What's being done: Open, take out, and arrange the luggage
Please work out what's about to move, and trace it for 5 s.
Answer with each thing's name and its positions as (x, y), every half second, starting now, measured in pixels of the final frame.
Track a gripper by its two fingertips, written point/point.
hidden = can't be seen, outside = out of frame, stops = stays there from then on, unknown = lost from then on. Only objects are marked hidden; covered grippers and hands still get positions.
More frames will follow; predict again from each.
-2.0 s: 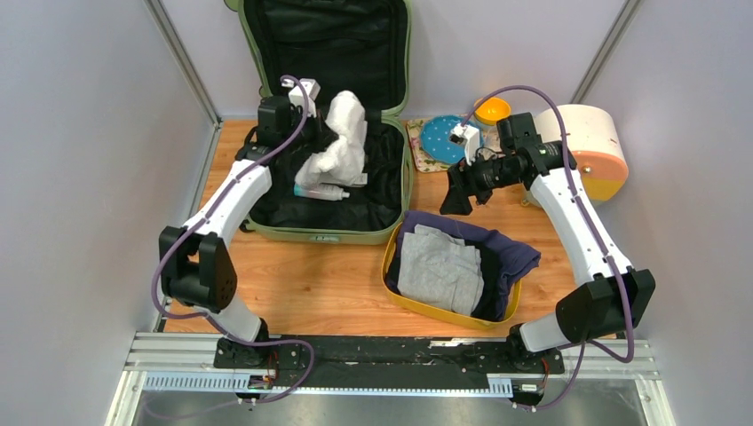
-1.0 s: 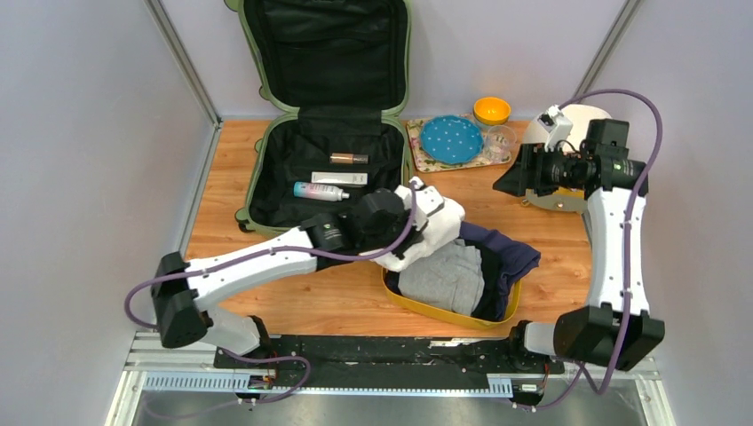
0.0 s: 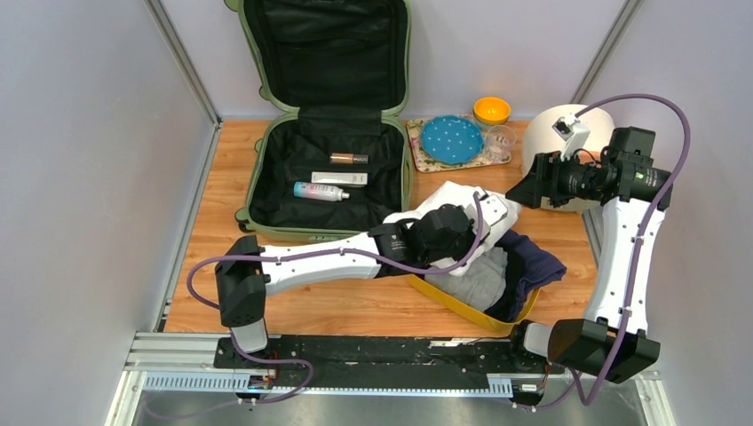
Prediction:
white towel: (460, 224) (480, 249) (468, 251) (483, 255) (523, 252) (561, 255) (568, 253) (572, 255) (585, 265) (589, 272) (589, 272)
yellow basket of clothes: (475, 272) (475, 272) (473, 271) (486, 270) (519, 267) (559, 271) (569, 273) (573, 276) (585, 284) stops
left gripper: (484, 241)/(478, 249) (501, 268)/(492, 286) (448, 214)/(455, 243) (399, 215)/(396, 221) (392, 222)/(388, 228) (388, 224)/(383, 229) (384, 224)/(380, 229) stops
right gripper: (506, 195)/(531, 207) (504, 206)/(531, 218) (469, 233)/(496, 237) (457, 248)/(477, 276) (492, 267)/(524, 282) (528, 266)/(561, 277) (512, 221)/(536, 228) (500, 211)/(520, 214) (520, 183)/(540, 192) (572, 147)/(586, 152) (602, 154)/(611, 160)

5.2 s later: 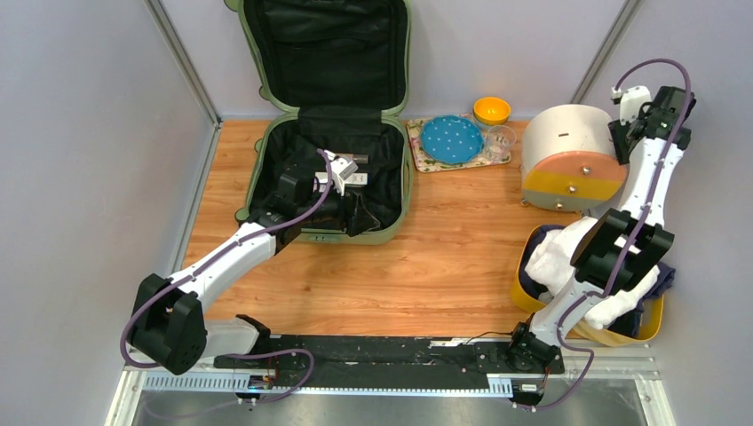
cream round drawer cabinet: (573, 158) (553, 161) (540, 164) (540, 164) (540, 164) (529, 175) (512, 190) (505, 195) stops
grey-green drawer: (566, 200) (532, 199) (512, 198) (512, 198) (512, 198) (497, 208) (478, 221) (472, 225) stops
yellow drawer: (573, 186) (539, 184) (519, 184) (519, 184) (519, 184) (503, 193) (480, 205) (473, 209) stops
salmon orange drawer: (581, 166) (548, 165) (527, 165) (527, 165) (527, 165) (510, 174) (487, 187) (480, 192) stops
left gripper: (380, 224)/(375, 229) (381, 224)/(376, 229) (384, 220)/(379, 226) (389, 214)/(383, 221) (388, 217)/(382, 224) (406, 210)/(405, 218) (442, 209)/(441, 220) (463, 218)/(459, 228) (466, 219)/(463, 227) (465, 220)/(463, 225) (460, 221)/(458, 227)
right gripper: (616, 158)/(624, 164) (581, 178)/(597, 185) (566, 169)/(585, 178) (576, 124)/(591, 134) (567, 113)/(583, 122) (550, 132)/(570, 141) (535, 150)/(558, 160) (528, 156)/(552, 165) (526, 157)/(551, 166) (526, 152)/(552, 162) (507, 151)/(532, 161)

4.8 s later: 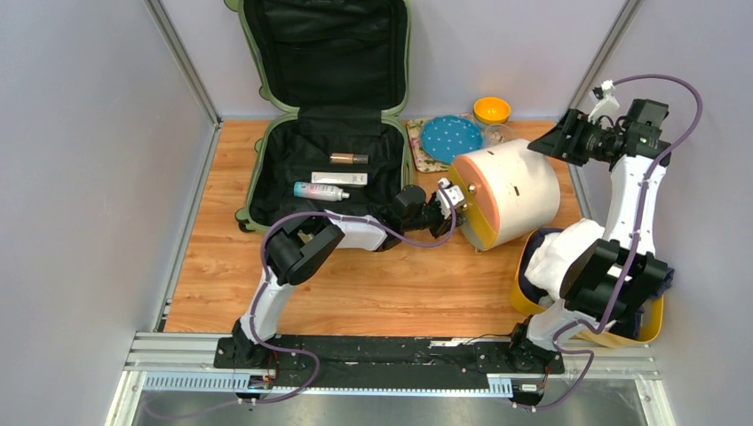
grey-green drawer: (471, 226) (461, 225) (454, 228) (452, 234) stops
left gripper: (465, 219)/(462, 225) (452, 225)/(449, 231) (443, 233)/(441, 239) (438, 242)/(436, 248) (427, 250)/(426, 258) (400, 244)/(406, 260) (351, 154)/(346, 164) (352, 152)/(350, 165) (353, 153)/(352, 165) (354, 152)/(353, 163) (361, 149)/(357, 159)
right gripper: (528, 146)/(554, 157) (490, 161)/(515, 170) (480, 174)/(503, 184) (469, 183)/(489, 195) (468, 186)/(487, 203) (467, 187)/(486, 202) (467, 177)/(486, 193) (472, 162)/(490, 178) (483, 154)/(497, 172) (487, 158)/(502, 177) (488, 157)/(502, 176)

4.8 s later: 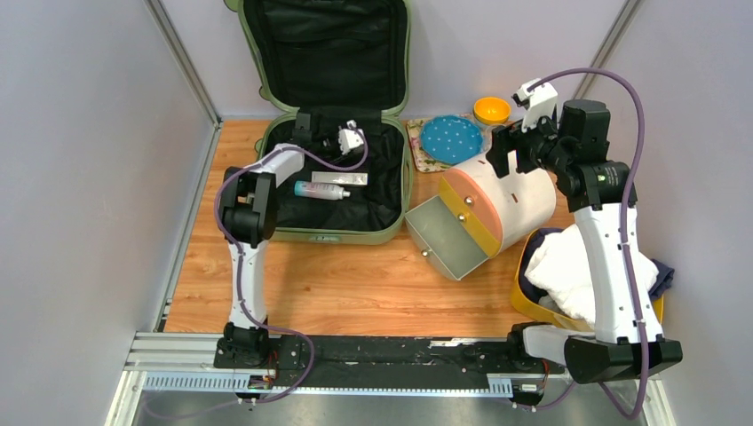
grey-green drawer: (448, 238) (448, 238) (448, 238) (448, 238) (448, 238) (448, 238) (452, 237) (461, 234) (467, 232) stops
small tan foundation bottle: hidden (368, 157) (406, 192) (437, 225) (449, 243) (449, 241) (453, 243) hidden hidden hidden hidden
left gripper: (355, 147)/(353, 158) (370, 151)/(364, 161) (412, 186)/(405, 196) (443, 218)/(436, 227) (447, 213)/(444, 228) (416, 233)/(409, 250) (417, 240)/(409, 255) (439, 229)/(433, 242) (445, 229)/(435, 242) (447, 228)/(437, 243) (456, 222)/(446, 239)
right gripper: (487, 158)/(501, 177) (489, 156)/(504, 174) (493, 159)/(510, 181) (495, 164)/(514, 189) (494, 167)/(515, 193) (493, 171)/(513, 193) (491, 173)/(510, 190) stops

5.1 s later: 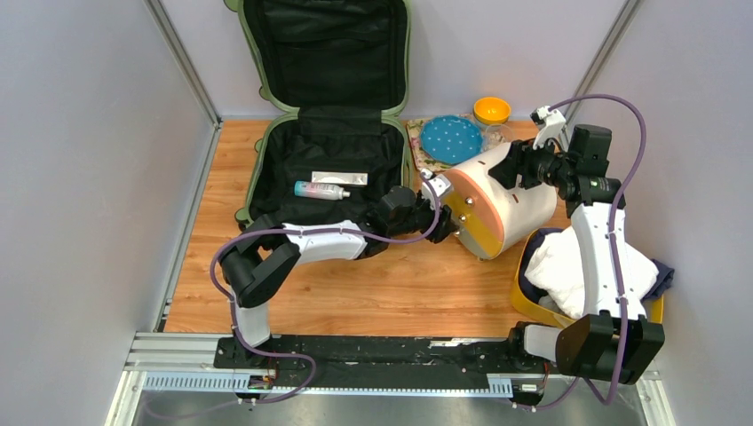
pink and blue spray bottle: (320, 191) (320, 191) (320, 191) (320, 191) (320, 191) (320, 191) (320, 191) (324, 188) (354, 174) (410, 201) (445, 206)
left gripper: (458, 221)/(448, 238) (464, 217)/(461, 225) (448, 226)/(445, 232) (430, 234)/(428, 255) (392, 217)/(390, 237) (351, 195)/(348, 211) (332, 186)/(329, 200) (334, 183)/(332, 196) (356, 168)/(351, 183) (414, 195)/(404, 208) (449, 200)/(438, 212)

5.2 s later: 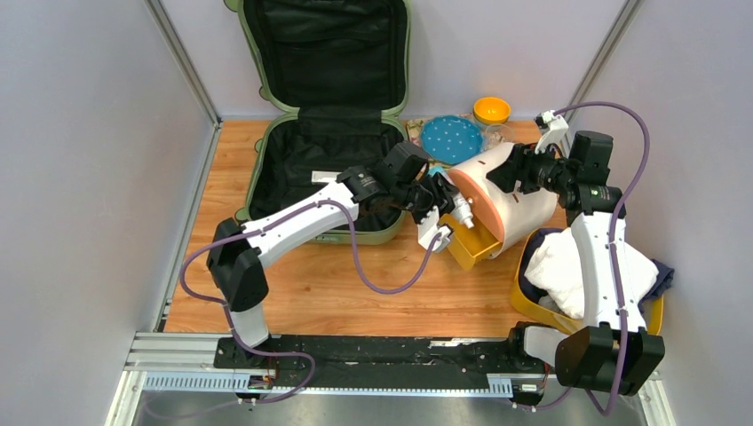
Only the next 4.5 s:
pink and blue spray bottle: (453, 198) (455, 208) (459, 213) hidden hidden hidden hidden hidden hidden hidden
left gripper: (456, 192)/(446, 205) (453, 195)/(447, 212) (430, 202)/(431, 225) (431, 227)/(424, 238) (452, 214)/(447, 226) (457, 206)/(454, 219) (456, 207)/(451, 219) (467, 203)/(461, 216) (472, 200)/(470, 212) (466, 202)/(464, 209)

